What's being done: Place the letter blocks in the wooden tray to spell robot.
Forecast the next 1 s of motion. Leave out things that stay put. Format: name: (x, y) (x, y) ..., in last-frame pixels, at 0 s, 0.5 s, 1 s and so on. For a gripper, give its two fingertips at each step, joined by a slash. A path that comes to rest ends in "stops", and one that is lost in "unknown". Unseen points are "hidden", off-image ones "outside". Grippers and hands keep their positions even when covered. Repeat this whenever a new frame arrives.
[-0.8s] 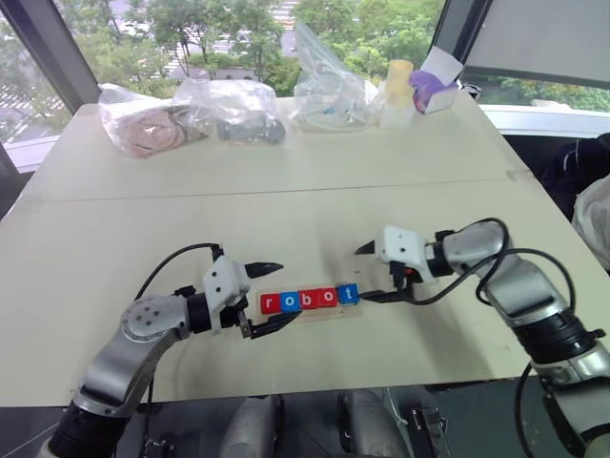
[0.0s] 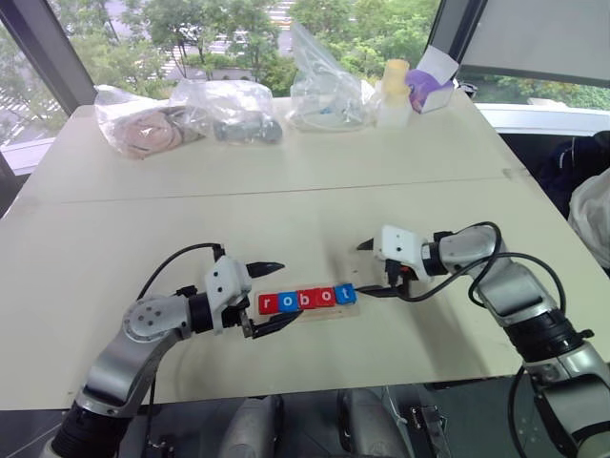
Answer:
left gripper: (285, 265)/(304, 310) (276, 272)/(294, 317) (254, 288)/(270, 333)
right gripper: (356, 248)/(354, 289) (362, 254)/(362, 297) (385, 259)/(385, 304)

